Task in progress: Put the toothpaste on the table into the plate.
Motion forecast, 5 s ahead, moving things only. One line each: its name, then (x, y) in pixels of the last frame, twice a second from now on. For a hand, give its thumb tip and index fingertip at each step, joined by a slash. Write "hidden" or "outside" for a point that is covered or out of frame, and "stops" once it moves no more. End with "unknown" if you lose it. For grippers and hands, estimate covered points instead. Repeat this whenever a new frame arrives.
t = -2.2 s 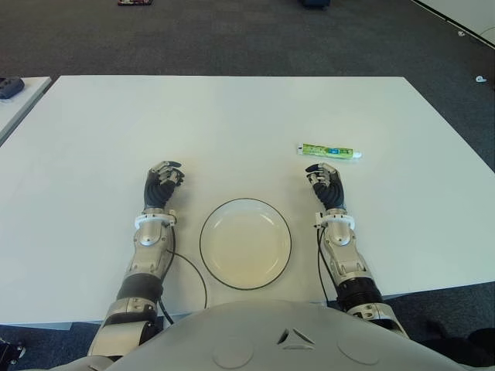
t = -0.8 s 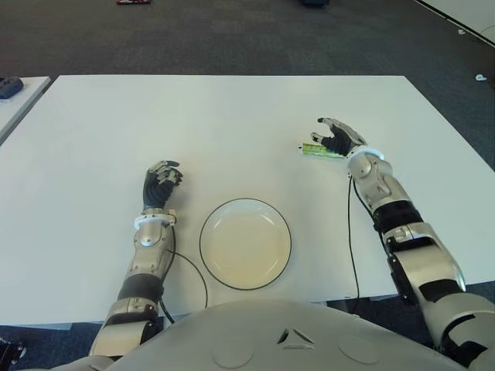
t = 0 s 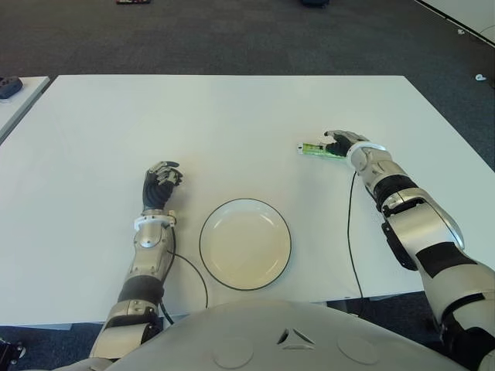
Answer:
green toothpaste tube: (329, 151) (328, 153) (326, 156) (326, 157) (326, 158) (328, 157) (330, 155) (330, 155) (328, 154) (320, 149) (303, 132)
right robot hand: (320, 145)/(325, 134) (320, 159)/(325, 145) (320, 165)/(324, 149) (320, 167)/(323, 150) (321, 168)/(323, 150) (326, 164)/(324, 149) (329, 159)/(326, 147) (327, 158)/(325, 146) (325, 157)/(323, 146) (317, 152)/(316, 141) (300, 136)/(297, 124)

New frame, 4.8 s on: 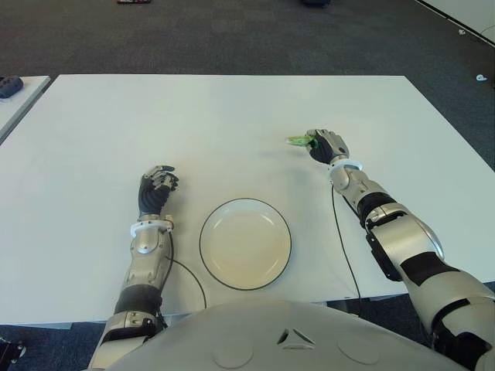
green toothpaste tube: (310, 142) (292, 117) (261, 148) (242, 191) (235, 217) (236, 221) (236, 227) stops
right robot hand: (308, 145)/(306, 135) (289, 121)/(284, 108) (261, 154)/(251, 143) (245, 193)/(232, 184) (238, 214)/(224, 209) (240, 219)/(225, 214) (242, 227)/(231, 213) (238, 230)/(217, 204) (237, 212)/(217, 180) (254, 185)/(247, 150) (271, 159)/(278, 120)

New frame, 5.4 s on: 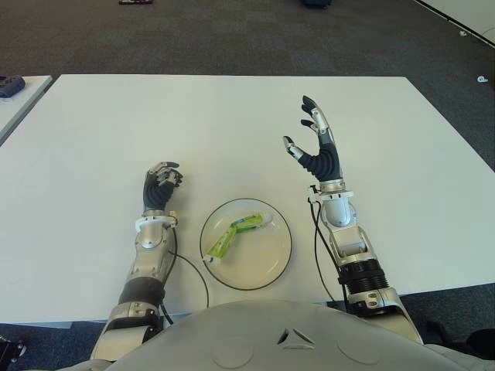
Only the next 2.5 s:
right robot hand: (285, 138)/(303, 97) (296, 150)/(303, 121) (306, 161)/(302, 146) (309, 166)/(303, 155) (310, 170)/(303, 160) (310, 171)/(303, 162)

